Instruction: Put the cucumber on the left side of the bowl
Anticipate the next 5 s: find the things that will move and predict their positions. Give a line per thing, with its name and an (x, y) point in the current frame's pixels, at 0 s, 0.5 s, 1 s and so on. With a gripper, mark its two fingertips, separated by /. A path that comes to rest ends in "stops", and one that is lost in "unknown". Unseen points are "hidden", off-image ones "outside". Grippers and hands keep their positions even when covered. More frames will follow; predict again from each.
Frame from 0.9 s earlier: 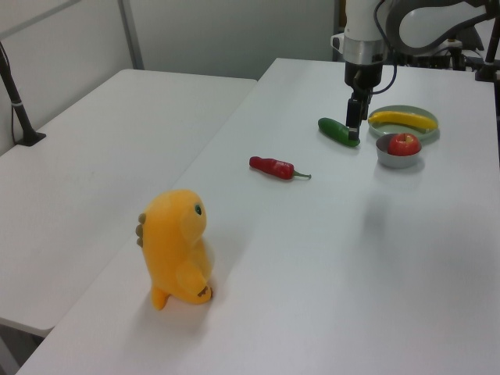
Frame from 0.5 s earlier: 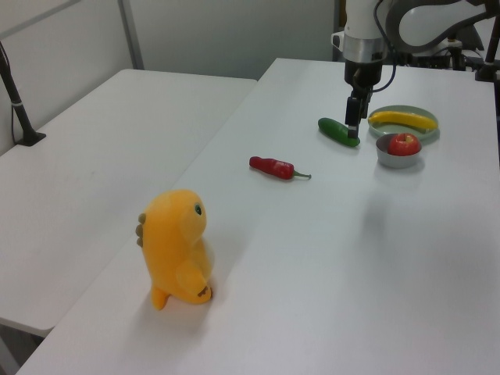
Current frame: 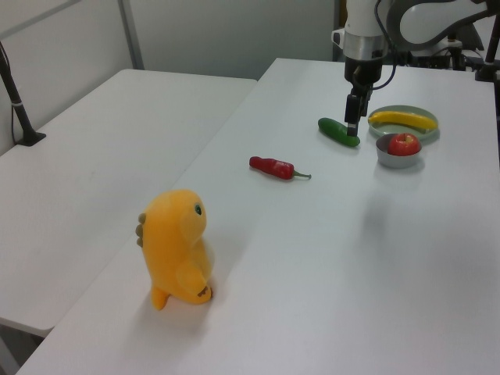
green cucumber: (338, 132) (338, 132) (338, 132) (338, 132) (338, 132) (339, 132) (340, 129) (335, 123) (322, 119) (326, 130) (349, 147)
gripper: (362, 117)/(353, 136) (362, 111)/(351, 128) (370, 96)/(351, 108) (363, 91)/(342, 102) (354, 113)/(333, 124) (349, 118)/(328, 129) (343, 128)/(333, 134) (339, 122)/(329, 128) (321, 115)/(310, 120) (324, 125)/(314, 132) (349, 146)/(341, 154)

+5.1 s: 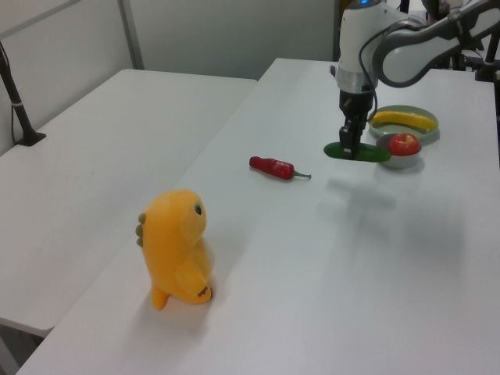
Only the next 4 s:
green cucumber: (357, 152) (377, 159) (384, 165) (383, 170) stops
gripper: (355, 150)/(349, 159) (376, 159)/(374, 170) (383, 153)/(381, 168) (379, 143)/(376, 164) (361, 116)/(347, 133) (361, 105)/(347, 122) (363, 112)/(348, 127) (363, 115)/(349, 130) (364, 116)/(353, 132)

